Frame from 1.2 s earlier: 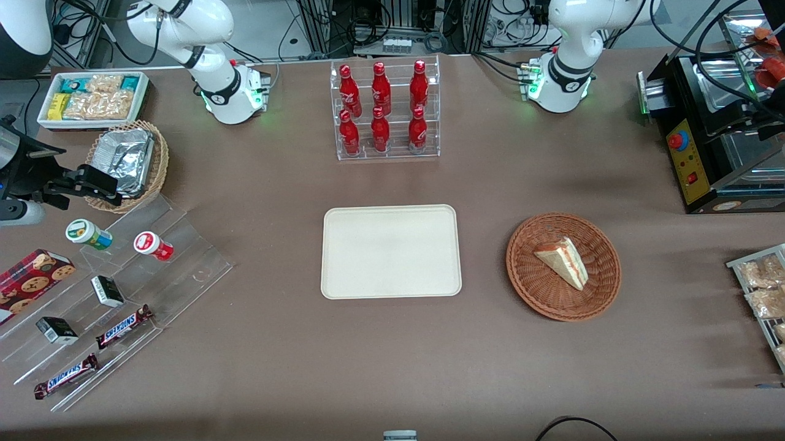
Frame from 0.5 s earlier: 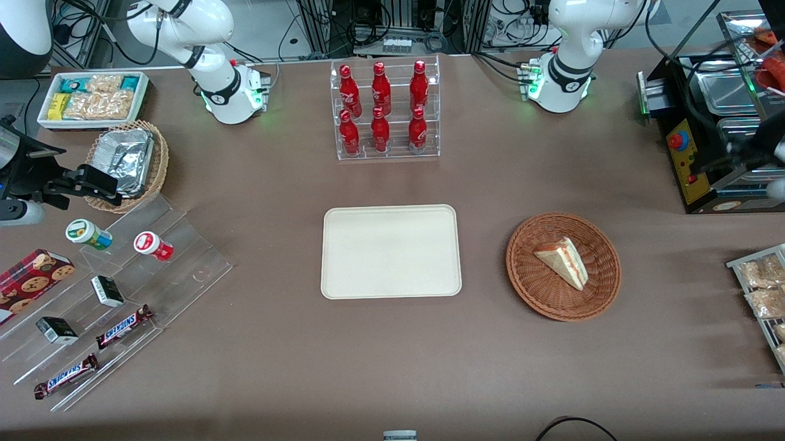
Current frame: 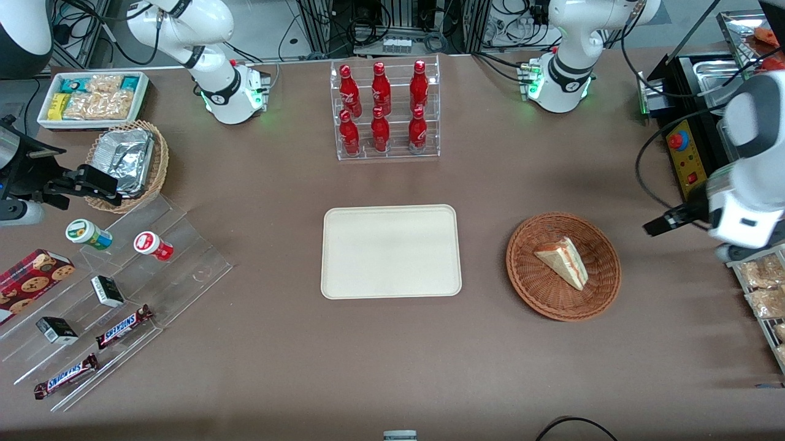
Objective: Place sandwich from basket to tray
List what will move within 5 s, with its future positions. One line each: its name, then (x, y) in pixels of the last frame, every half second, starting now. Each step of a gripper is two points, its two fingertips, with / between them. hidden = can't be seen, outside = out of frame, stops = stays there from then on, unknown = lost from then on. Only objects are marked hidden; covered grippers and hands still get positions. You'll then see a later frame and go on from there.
triangular sandwich: (563, 262) (563, 262) (563, 262) (563, 262) (563, 262) (563, 262) (558, 257) (528, 252) (470, 247) (412, 243) (399, 244)
gripper: (647, 230)/(683, 211) (595, 254)/(618, 227) (580, 262)/(599, 234) (558, 268)/(576, 240) (554, 265)/(572, 238) (554, 260)/(568, 239) (559, 253)/(564, 246) (528, 237)/(532, 234) (459, 222)/(463, 220) (406, 218)/(411, 216) (398, 223)/(403, 222)

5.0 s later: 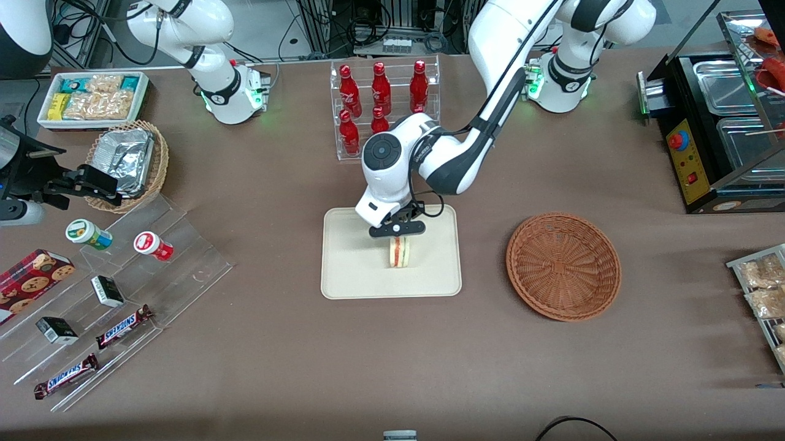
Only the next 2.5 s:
gripper: (398, 223)/(403, 222) (400, 224)/(404, 223) (387, 226)/(414, 222) (433, 202)/(473, 191) (553, 156)/(601, 143) (645, 147)/(695, 139)

